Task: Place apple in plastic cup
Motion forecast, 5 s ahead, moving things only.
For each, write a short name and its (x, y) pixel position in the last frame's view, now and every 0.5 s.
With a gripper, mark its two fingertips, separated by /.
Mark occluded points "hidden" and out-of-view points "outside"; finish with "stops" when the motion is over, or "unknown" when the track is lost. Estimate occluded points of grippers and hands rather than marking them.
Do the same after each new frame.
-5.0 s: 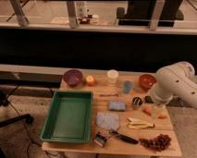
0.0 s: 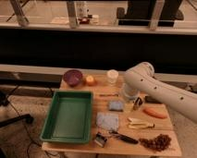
robot's right gripper: (126, 112)/(120, 92) (122, 110)/(117, 90) (118, 106)/(113, 87) (115, 104)/(109, 85) (112, 101)/(107, 83) (110, 98)/(105, 80) (108, 96)/(103, 78) (107, 94)/(102, 77) (105, 93)/(100, 76) (104, 92)/(99, 76) (103, 92)/(98, 76)

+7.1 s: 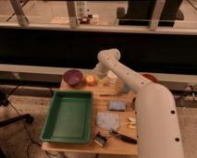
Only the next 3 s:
robot's right gripper: (99, 87)/(93, 72) (97, 85)/(91, 70) (95, 84)/(89, 70) (92, 85)/(85, 70) (92, 86)/(86, 73) (91, 82)/(88, 76) (90, 77)/(90, 76)

